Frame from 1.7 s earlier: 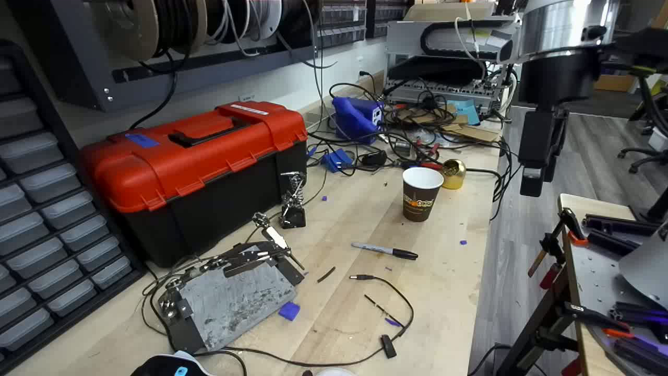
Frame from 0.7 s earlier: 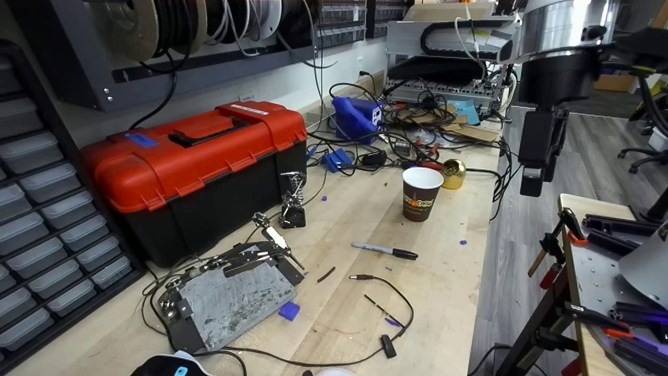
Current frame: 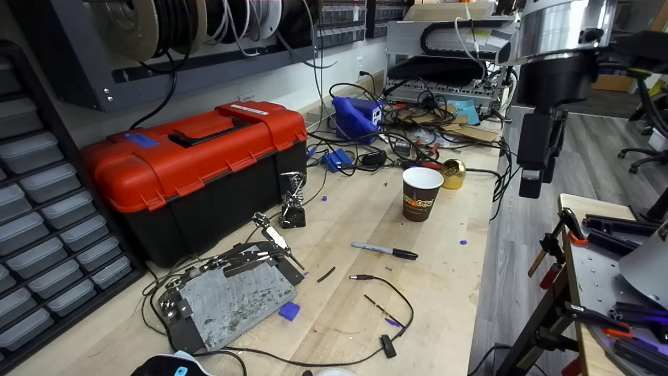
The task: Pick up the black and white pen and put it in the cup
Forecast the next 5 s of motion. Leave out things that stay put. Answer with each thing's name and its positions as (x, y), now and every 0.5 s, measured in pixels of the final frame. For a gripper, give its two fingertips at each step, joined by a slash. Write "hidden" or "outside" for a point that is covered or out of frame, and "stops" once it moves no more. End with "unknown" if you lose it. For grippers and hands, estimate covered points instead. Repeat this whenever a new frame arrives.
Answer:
gripper: (540, 182)/(528, 195) (508, 185)/(495, 202) (472, 184)/(457, 211) (433, 191)/(416, 220) (412, 197)/(392, 224) (406, 197)/(386, 224) (393, 202)/(377, 231) (381, 210)/(370, 240) (374, 217)/(366, 247) (371, 222)/(363, 252) (371, 230)/(362, 259)

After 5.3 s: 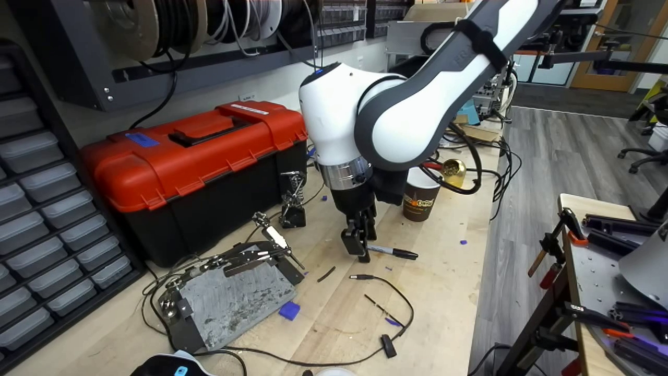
black and white pen: (384, 251) (387, 256) (389, 255) (397, 240) (401, 221) (410, 200) (427, 178) (430, 153) (425, 149) (423, 142) (417, 133)
gripper: (371, 239)/(365, 259) (368, 251)/(367, 254) (369, 251)/(369, 252) (378, 236)/(377, 237) (383, 215)/(383, 215) (392, 191)/(392, 191) (411, 166)/(411, 166) (420, 136)/(419, 136) (414, 134)/(413, 134) (414, 128)/(413, 128) (409, 113)/(408, 114)

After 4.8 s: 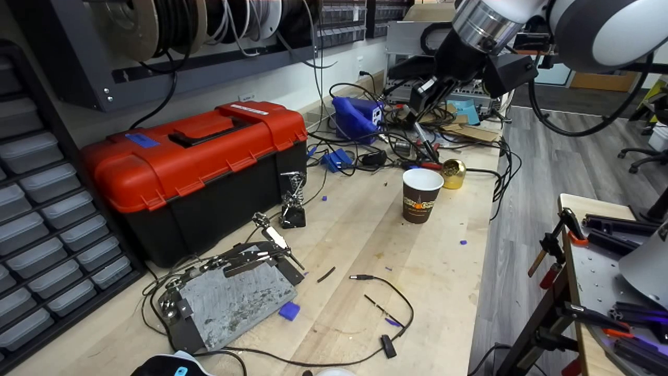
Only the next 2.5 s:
black and white pen: (421, 134) (411, 132) (402, 148) (412, 171) (418, 189) (419, 193)
gripper: (412, 119)/(411, 120) (400, 111)/(400, 112) (392, 133)/(392, 133) (394, 151)/(391, 153) (410, 158)/(393, 169) (419, 158)/(394, 174)

